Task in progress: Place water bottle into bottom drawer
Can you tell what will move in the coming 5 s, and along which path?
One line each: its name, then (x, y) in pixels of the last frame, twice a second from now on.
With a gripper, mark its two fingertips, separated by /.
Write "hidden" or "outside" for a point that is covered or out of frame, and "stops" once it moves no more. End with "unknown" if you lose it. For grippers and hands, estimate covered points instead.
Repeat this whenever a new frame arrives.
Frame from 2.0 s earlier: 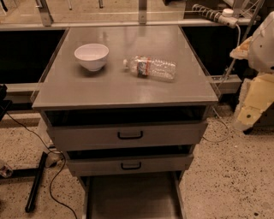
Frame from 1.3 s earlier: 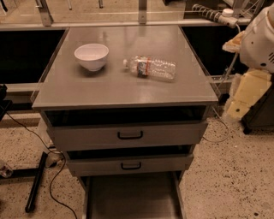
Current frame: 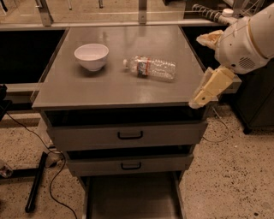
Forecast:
robot gripper with yellow fingers: (197, 39)/(193, 105) (189, 36)/(185, 101) (174, 35)/(173, 93) (168, 34)/(168, 86) (164, 36)/(166, 84) (162, 39)/(164, 84) (162, 43)/(163, 86) (163, 46)/(163, 89) (161, 53)/(160, 85) (159, 58)/(158, 79) (159, 58)/(158, 76)

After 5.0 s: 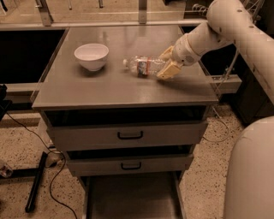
clear plastic water bottle: (151, 67) (152, 67) (156, 66) (166, 71) (177, 80) (181, 95) (182, 115) (181, 126) (179, 137) (177, 152) (175, 159)
robot gripper with yellow fingers: (159, 58)/(158, 76) (160, 58)/(159, 75) (165, 57)/(164, 75) (177, 62)/(175, 82) (188, 71)/(186, 93) (193, 86)/(191, 110) (194, 106)/(192, 131) (192, 118)/(190, 142) (190, 129)/(188, 153) (187, 144)/(186, 167) (183, 152)/(182, 173)

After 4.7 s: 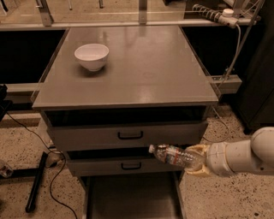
clear plastic water bottle: (177, 156) (174, 161) (170, 164) (166, 168) (162, 174) (161, 178) (159, 183) (159, 183) (158, 185) (157, 188) (155, 190)
robot gripper with yellow fingers: (186, 149)/(185, 171) (182, 154)/(180, 174) (178, 158)/(176, 177) (174, 162)/(172, 180) (171, 167)/(169, 185) (168, 172)/(166, 189) (165, 177)/(164, 193) (165, 177)/(164, 193) (165, 180)/(163, 195) (163, 183)/(162, 198) (162, 186)/(160, 200)

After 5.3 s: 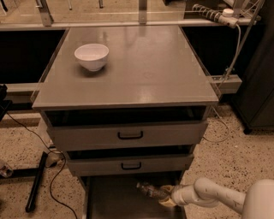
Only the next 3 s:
clear plastic water bottle: (154, 192) (152, 193) (148, 195) (147, 194) (147, 194) (147, 195) (146, 197)
robot gripper with yellow fingers: (161, 187)/(159, 202) (158, 189)/(156, 203) (155, 191)/(152, 204) (154, 191)/(151, 204) (154, 191)/(151, 204) (154, 192)/(151, 206) (154, 192)/(150, 209)

